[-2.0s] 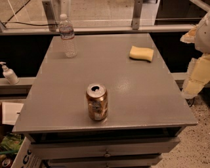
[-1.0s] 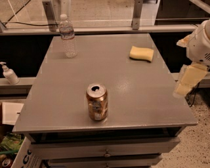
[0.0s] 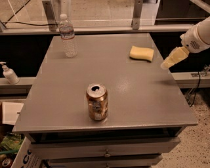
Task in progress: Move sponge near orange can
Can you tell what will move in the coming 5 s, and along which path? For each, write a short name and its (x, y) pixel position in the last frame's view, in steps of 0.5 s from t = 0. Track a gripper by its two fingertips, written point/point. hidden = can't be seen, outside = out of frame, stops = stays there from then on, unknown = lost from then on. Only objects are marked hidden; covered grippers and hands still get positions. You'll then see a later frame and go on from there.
yellow sponge: (141, 54) (141, 54) (141, 54) (141, 54) (141, 54) (141, 54) (141, 54) (141, 54) (139, 54) (142, 53) (144, 50)
robot gripper: (163, 67)/(181, 37) (160, 61)/(180, 37) (154, 63)/(174, 38) (151, 66)/(170, 40) (146, 63)/(166, 39) (143, 61)/(163, 40) (140, 59)/(161, 41) (140, 59)/(155, 45) (142, 59)/(149, 51) (145, 57)/(151, 51) (148, 54)/(152, 48)

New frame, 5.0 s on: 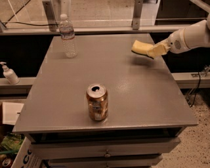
yellow sponge: (144, 50) (142, 50) (144, 54) (145, 60) (145, 67) (145, 78) (145, 88) (143, 88) (137, 91) (134, 95) (131, 100)
robot gripper: (148, 54)/(152, 48) (148, 54)/(151, 48) (149, 58)/(152, 51) (151, 64)/(154, 55) (152, 72)/(155, 61) (152, 83)/(154, 71) (155, 92)/(155, 79) (152, 93)/(152, 79) (146, 95)/(147, 82) (142, 100)/(143, 85) (139, 105)/(139, 90)

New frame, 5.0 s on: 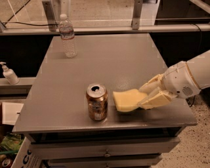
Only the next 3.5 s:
yellow sponge: (131, 100) (128, 105) (125, 108) (123, 110) (122, 111) stops
robot gripper: (139, 105)/(139, 90) (136, 109)/(136, 95) (133, 113)/(133, 98) (130, 114)/(130, 99) (130, 122)/(130, 96) (135, 128)/(135, 89) (145, 126)/(145, 80) (167, 110)/(169, 69)

